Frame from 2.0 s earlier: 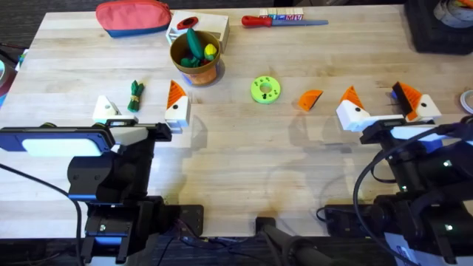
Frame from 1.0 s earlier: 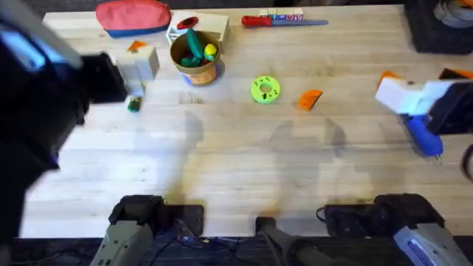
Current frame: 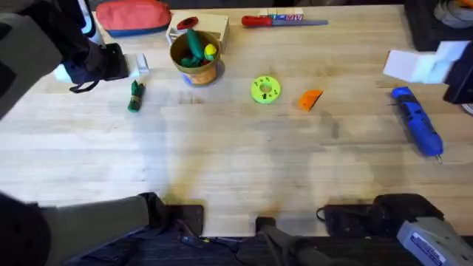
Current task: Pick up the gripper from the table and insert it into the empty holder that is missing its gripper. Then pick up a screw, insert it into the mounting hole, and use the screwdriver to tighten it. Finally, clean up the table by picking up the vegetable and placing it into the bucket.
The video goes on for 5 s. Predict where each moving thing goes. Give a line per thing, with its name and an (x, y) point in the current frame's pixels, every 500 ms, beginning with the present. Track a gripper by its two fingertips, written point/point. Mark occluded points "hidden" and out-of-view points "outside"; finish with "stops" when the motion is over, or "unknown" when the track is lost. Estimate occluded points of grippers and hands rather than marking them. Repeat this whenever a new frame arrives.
left gripper: (72, 65)/(142, 59) (83, 80)/(133, 84) (166, 37)/(225, 63) (205, 14)/(274, 84) (212, 55)/(279, 115) (202, 90)/(265, 133) (202, 101)/(260, 139) stops
right gripper: (387, 56)/(440, 50) (387, 56)/(440, 50) (387, 56)/(440, 50) (387, 56)/(440, 50) (387, 56)/(440, 50) (387, 56)/(440, 50) (387, 56)/(440, 50) (387, 56)/(440, 50) (383, 56)/(436, 50) (321, 89)/(366, 70) (297, 101)/(336, 78)

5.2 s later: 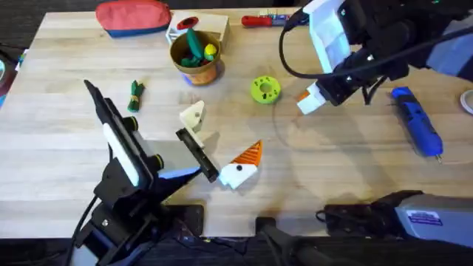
orange gripper finger: hidden hidden (308, 101) (317, 77) (280, 94) (253, 112) (234, 123) (231, 116) (220, 120) stops
left gripper: (202, 101)/(261, 140) (202, 101)/(261, 140) (202, 101)/(261, 140) (204, 101)/(261, 140) (207, 103)/(263, 143) (215, 111)/(268, 151) (215, 111)/(268, 151) (215, 110)/(268, 150) (211, 109)/(264, 145) stops
right gripper: (298, 100)/(334, 78) (297, 114)/(329, 90) (304, 108)/(314, 100) (314, 77)/(322, 81) (280, 87)/(285, 95) (257, 105)/(263, 115) (239, 114)/(246, 126) (236, 106)/(243, 120) (222, 108)/(229, 124) (212, 109)/(220, 125) (210, 107)/(223, 125)

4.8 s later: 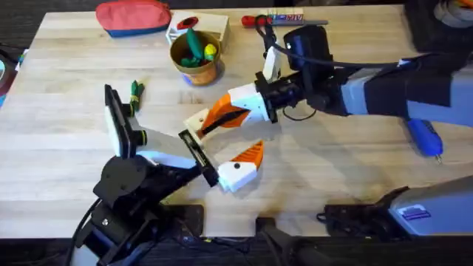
orange gripper finger: (214, 121) (221, 125) (221, 126) (221, 126) (216, 121) (211, 117) (204, 114) (201, 113) (201, 114) (207, 117) (215, 120)
left gripper: (208, 108)/(262, 140) (215, 112)/(268, 151) (217, 112)/(268, 152) (217, 112)/(268, 152) (219, 108)/(264, 143) (221, 104)/(260, 134) (218, 101)/(255, 126) (214, 100)/(253, 122) (216, 101)/(255, 124) (224, 106)/(259, 133) (233, 112)/(263, 144)
right gripper: (211, 109)/(220, 125) (209, 103)/(228, 126) (213, 103)/(230, 126) (221, 111)/(230, 124) (217, 107)/(225, 120) (214, 102)/(221, 116) (204, 101)/(212, 114) (198, 101)/(209, 114) (196, 100)/(209, 115) (214, 95)/(229, 104) (237, 88)/(254, 90)

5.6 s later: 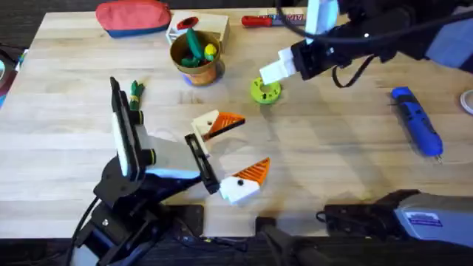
small black screw: (264, 96) hidden hidden hidden hidden (235, 80) hidden hidden hidden hidden hidden
right gripper: (265, 81)/(285, 73) (263, 94)/(278, 85) (260, 99)/(269, 93) (264, 88)/(269, 85) (260, 75)/(265, 74) (229, 82)/(234, 86) (206, 114)/(212, 115) (208, 122)/(212, 120) stops

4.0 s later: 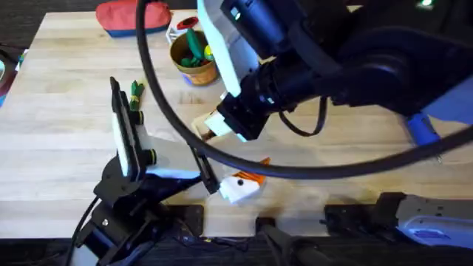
right gripper: (208, 124)/(212, 121) (207, 124)/(211, 121) (206, 124)/(210, 121) (205, 123)/(210, 120) (206, 124)/(210, 121) (206, 124)/(211, 121) (204, 124)/(212, 119) (202, 124)/(214, 117) (202, 121)/(221, 107) (203, 116)/(233, 91) (239, 121)/(271, 89)

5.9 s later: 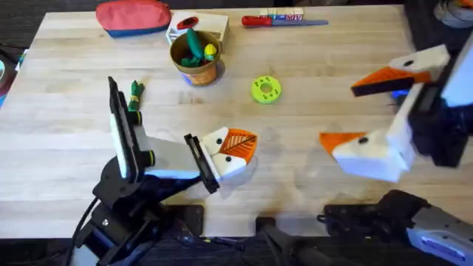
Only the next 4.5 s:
blue electric screwdriver: (418, 123) (418, 123) (418, 123) (418, 123) (418, 123) (418, 123) (414, 123) (421, 100) (450, 45) (426, 14)
right gripper: (320, 134)/(352, 90) (361, 108)/(398, 76) (403, 81)/(443, 62) (398, 93)/(438, 76) (384, 111)/(423, 95) (385, 115)/(425, 98) (390, 111)/(421, 103) (408, 84)/(433, 84) (450, 23)/(466, 31) outside

